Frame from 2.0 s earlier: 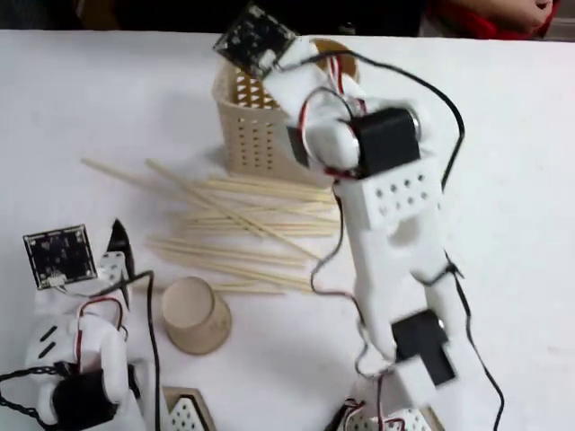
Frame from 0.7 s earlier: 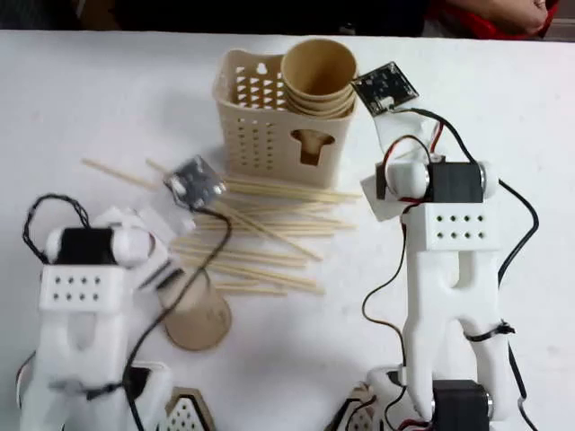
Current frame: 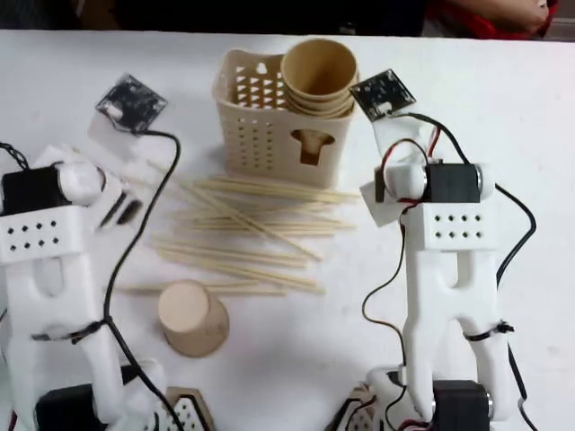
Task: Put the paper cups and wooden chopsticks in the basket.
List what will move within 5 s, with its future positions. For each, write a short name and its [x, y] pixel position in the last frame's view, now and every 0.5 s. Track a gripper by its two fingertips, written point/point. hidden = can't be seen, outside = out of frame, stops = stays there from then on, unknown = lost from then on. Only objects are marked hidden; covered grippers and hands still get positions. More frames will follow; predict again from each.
brown paper cup: [194, 319] [194, 319] [188, 304] [166, 282] [135, 266] [84, 268] [35, 259] [21, 257] [23, 251] [25, 238] [27, 224]
left gripper: [104, 210]/[129, 228] [135, 250]/[164, 269] [146, 254]/[175, 270] [125, 230]/[153, 246] [99, 216]/[130, 234] [68, 251]/[113, 277] [15, 251]/[55, 286] [0, 250]/[37, 274] [0, 242]/[43, 265] [2, 227]/[49, 250] [6, 210]/[52, 230]

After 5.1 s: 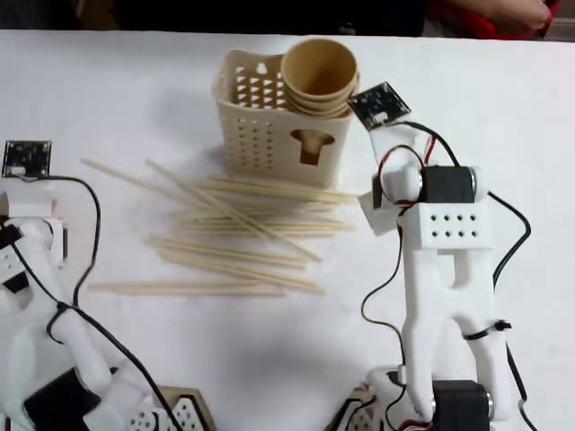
brown paper cup: [27, 221] [40, 209] [84, 210] [95, 206] [100, 198] [90, 188] [74, 140] [110, 74] [188, 45] [270, 38] [301, 43]
left gripper: [7, 207]/[52, 226] [20, 198]/[63, 224] [58, 190]/[82, 232] [70, 187]/[91, 227] [76, 180]/[102, 220] [74, 173]/[96, 201] [75, 137]/[93, 156] [116, 85]/[134, 99] [192, 60]/[209, 73] [272, 52]/[288, 65] [296, 61]/[310, 75]
right gripper: [380, 197]/[402, 190] [380, 197]/[402, 190] [377, 199]/[399, 193] [377, 199]/[399, 193] [377, 199]/[399, 193] [377, 199]/[399, 193] [385, 198]/[406, 192] [407, 192]/[429, 189] [419, 188]/[441, 186] stops

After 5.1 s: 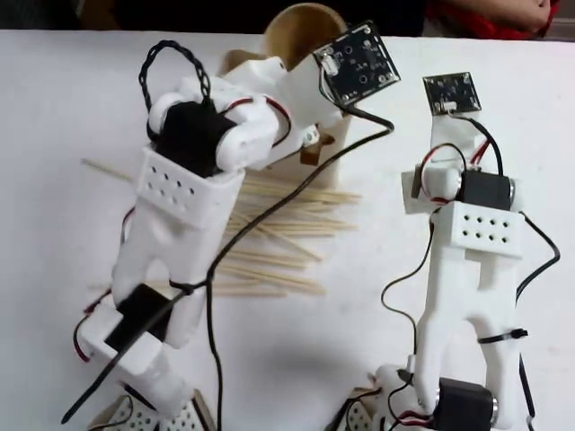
brown paper cup: [308, 43] [318, 66] [319, 69] [319, 77] [320, 93] [320, 93] [320, 78] stops
left gripper: [302, 63]/[314, 77] [303, 50]/[320, 81] [302, 58]/[320, 84] [300, 66]/[321, 91] [297, 72]/[321, 101] [278, 63]/[312, 96] [197, 51]/[250, 85] [80, 95]/[148, 121] [37, 159]/[102, 175] [50, 199]/[106, 208] [63, 238]/[110, 241]
right gripper: [420, 187]/[442, 186] [419, 189]/[440, 188] [419, 189]/[440, 188] [419, 189]/[440, 188] [419, 189]/[440, 188] [419, 189]/[440, 188] [419, 189]/[441, 188] [400, 199]/[422, 194] [341, 215]/[365, 204] [272, 217]/[296, 203] [203, 219]/[226, 201]

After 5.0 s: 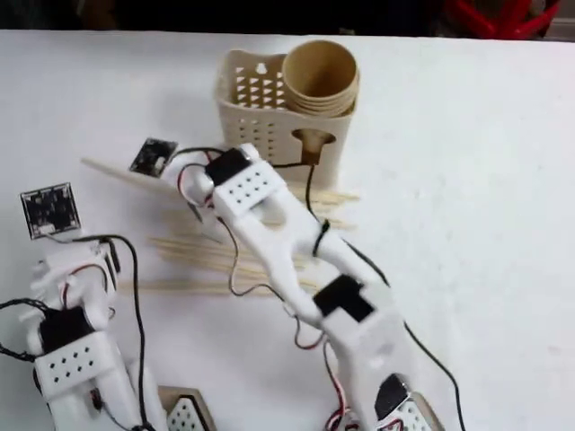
wooden chopstick: [208, 199] [208, 199] [204, 199] [199, 196] [180, 142] hidden hidden hidden hidden hidden [240, 88]
wooden chopstick: [252, 222] [252, 222] [252, 227] [260, 227] [261, 193] hidden hidden hidden hidden hidden [245, 89]
left gripper: [63, 238]/[110, 241] [63, 240]/[111, 242] [63, 241]/[111, 242] [63, 241]/[111, 242] [63, 241]/[111, 242] [63, 241]/[111, 242] [63, 241]/[111, 242] [63, 241]/[111, 242] [66, 236]/[115, 239] [73, 226]/[122, 232] [81, 215]/[130, 224]
right gripper: [203, 219]/[226, 201] [208, 223]/[230, 205] [213, 219]/[224, 209] [212, 209]/[220, 201] [217, 172]/[224, 165] [204, 90]/[214, 82] [207, 25]/[217, 19] [223, 11]/[242, 5] [237, 33]/[270, 24] [284, 84]/[315, 74] [331, 135]/[361, 124]

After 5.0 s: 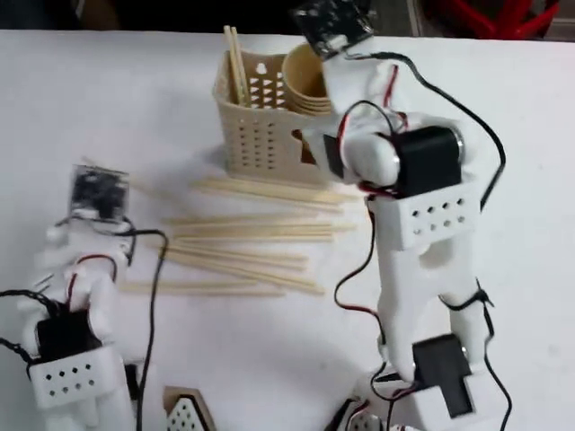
wooden chopstick: [173, 285] [173, 285] [173, 285] [173, 285] [174, 289] hidden hidden hidden hidden hidden [270, 87]
wooden chopstick: [200, 292] [200, 292] [200, 292] [200, 292] [199, 293] [183, 273] [178, 218] [185, 153] hidden hidden [284, 90]
left gripper: [81, 215]/[130, 224] [151, 248]/[178, 273] [197, 274]/[208, 304] [207, 276]/[214, 301] [210, 284]/[214, 294] [196, 264]/[200, 273] [181, 213]/[188, 222] [186, 127]/[197, 134] [219, 59]/[235, 59] [229, 22]/[253, 19] [203, 31]/[243, 30]
right gripper: [331, 135]/[361, 124] [379, 180]/[406, 176] [404, 207]/[429, 208] stops

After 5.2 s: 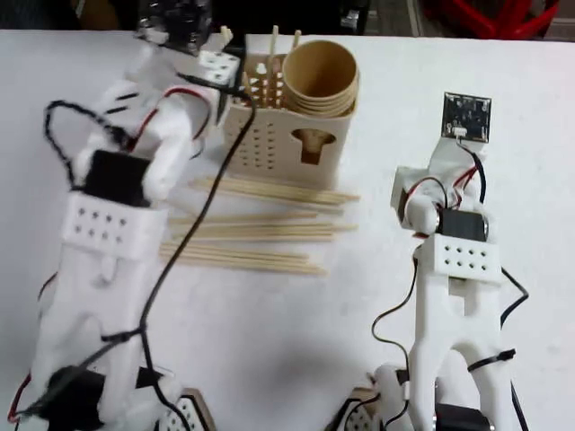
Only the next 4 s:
wooden chopstick: [243, 265] [243, 265] [243, 265] [243, 265] [243, 265] [242, 258] [241, 251] [241, 249] [241, 246]
wooden chopstick: [233, 259] [233, 259] [233, 259] [233, 259] [233, 259] [232, 255] [232, 251] [232, 248] [232, 245]
left gripper: [193, 34]/[239, 34] [184, 103]/[225, 130] [229, 198]/[253, 232] [241, 242]/[256, 274] [250, 251]/[262, 279] [254, 248]/[263, 271] [253, 247]/[262, 269] [255, 239]/[266, 265] [261, 232]/[270, 255]

